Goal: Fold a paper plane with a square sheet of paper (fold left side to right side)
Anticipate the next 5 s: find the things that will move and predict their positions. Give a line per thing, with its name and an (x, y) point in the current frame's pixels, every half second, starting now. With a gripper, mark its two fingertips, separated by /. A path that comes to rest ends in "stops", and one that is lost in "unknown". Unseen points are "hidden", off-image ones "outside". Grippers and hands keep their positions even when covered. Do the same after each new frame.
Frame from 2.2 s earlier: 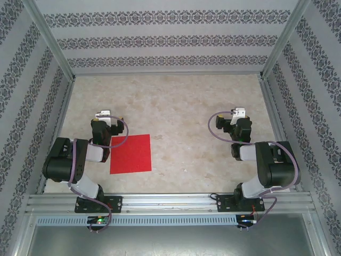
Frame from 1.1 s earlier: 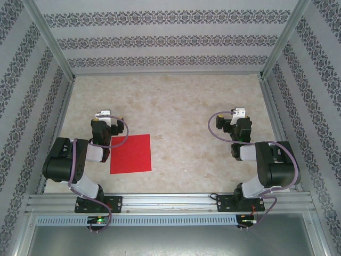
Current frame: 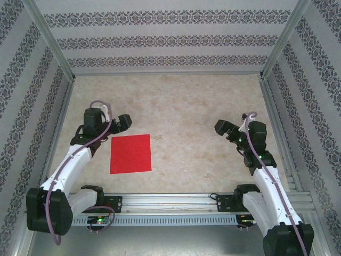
red square paper: (131, 154) (139, 151) (146, 149) (153, 146) (166, 140) (171, 139) stops
robot's left gripper: (114, 123)/(129, 119) (131, 149)/(146, 145) (137, 150)/(152, 146) (154, 145)/(168, 140) (169, 137)/(183, 133) (168, 136)/(182, 133) (155, 142)/(167, 140) (159, 148)/(165, 147) stops
robot's right gripper: (218, 122)/(231, 129) (212, 131)/(225, 138) (214, 133)/(227, 141) (214, 134)/(228, 142) (215, 136)/(228, 144) (207, 135)/(222, 141) (183, 129)/(201, 130) (176, 126)/(192, 125) (174, 127)/(189, 125) (167, 134)/(181, 131) (169, 136)/(179, 134)

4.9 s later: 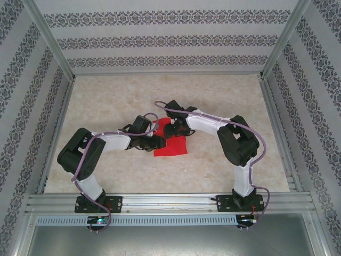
red square paper: (170, 137) (170, 138) (177, 129) (175, 129) (174, 128) (173, 128) (175, 132) (173, 143) (169, 149) (168, 148) (170, 147)
robot's left gripper: (160, 147)/(166, 146) (153, 144)/(161, 141) (141, 127)/(148, 124) (150, 115)/(150, 116) (162, 121)/(161, 125) (163, 124)/(163, 125) (164, 126)/(164, 126) (160, 143)/(160, 143) (156, 147)/(156, 147) (155, 147)/(156, 146) (159, 144)/(163, 142)
robot's right gripper: (168, 135)/(179, 133) (171, 138)/(176, 137) (176, 129)/(179, 129) (177, 127)/(178, 127) (172, 130)/(174, 129) (175, 129)/(176, 129) (178, 131)/(183, 130) (189, 134)/(199, 135) (188, 144)/(189, 144) (187, 148)/(187, 148) (185, 147)/(185, 147)

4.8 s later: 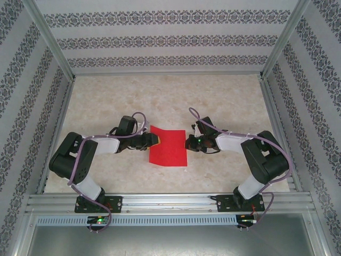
red square paper: (168, 147) (174, 146) stops
robot's left gripper: (157, 144)/(160, 142) (167, 141)/(173, 138) (171, 142)/(177, 140) (171, 144)/(172, 143) (170, 143)/(172, 143) (170, 143)/(172, 143) (170, 143)/(172, 143) (168, 142)/(171, 141) (163, 143)/(170, 142) (165, 145)/(172, 144) (166, 146)/(172, 145)
robot's right gripper: (186, 147)/(186, 147) (184, 147)/(184, 147) (183, 146)/(183, 146) (183, 146)/(183, 146) (185, 144)/(191, 146) (178, 144)/(184, 147) (175, 144)/(178, 145) (178, 146)/(178, 146) stops

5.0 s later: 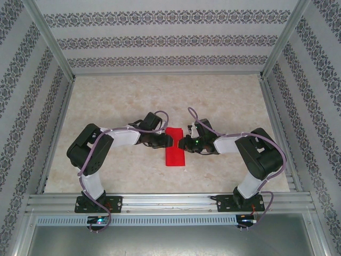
robot's left gripper: (166, 146)/(172, 145) (166, 146)/(172, 145) (166, 146)/(173, 146) (166, 146)/(173, 146) (166, 146)/(173, 146) (166, 146)/(173, 146) (166, 146)/(173, 146) (166, 146)/(174, 146) (158, 139)/(168, 139) (166, 137)/(170, 137) (167, 140)/(172, 140)
robot's right gripper: (178, 146)/(180, 147) (185, 142)/(189, 143) (198, 143)/(203, 145) (199, 145)/(204, 147) (199, 145)/(203, 147) (182, 148)/(182, 148) (178, 148)/(179, 148) stops

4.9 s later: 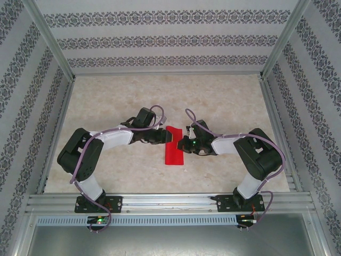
robot's left gripper: (168, 140)/(172, 140) (163, 143)/(169, 142) (164, 146)/(170, 146) (164, 146)/(170, 146) (164, 146)/(169, 146) (164, 146)/(169, 146) (164, 146)/(169, 146) (164, 146)/(169, 146) (160, 143)/(168, 142) (167, 138)/(168, 138) (170, 146)/(171, 146)

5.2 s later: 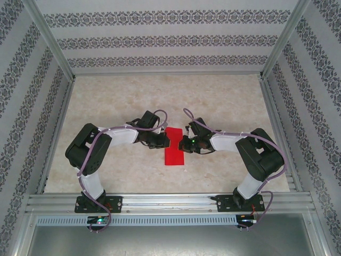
robot's left gripper: (169, 146)/(169, 146) (167, 147)/(167, 147) (159, 146)/(160, 146) (171, 148)/(171, 148) (170, 150)/(170, 150) (170, 151)/(170, 151) (170, 151)/(170, 151) (170, 151)/(170, 151) (165, 156)/(165, 156) (163, 153)/(163, 153) (169, 156)/(169, 156)
robot's right gripper: (180, 149)/(180, 149) (180, 149)/(180, 149) (180, 149)/(180, 149) (180, 149)/(180, 149) (179, 149)/(179, 149) (179, 149)/(179, 149) (176, 143)/(176, 143) (173, 143)/(173, 143) stops

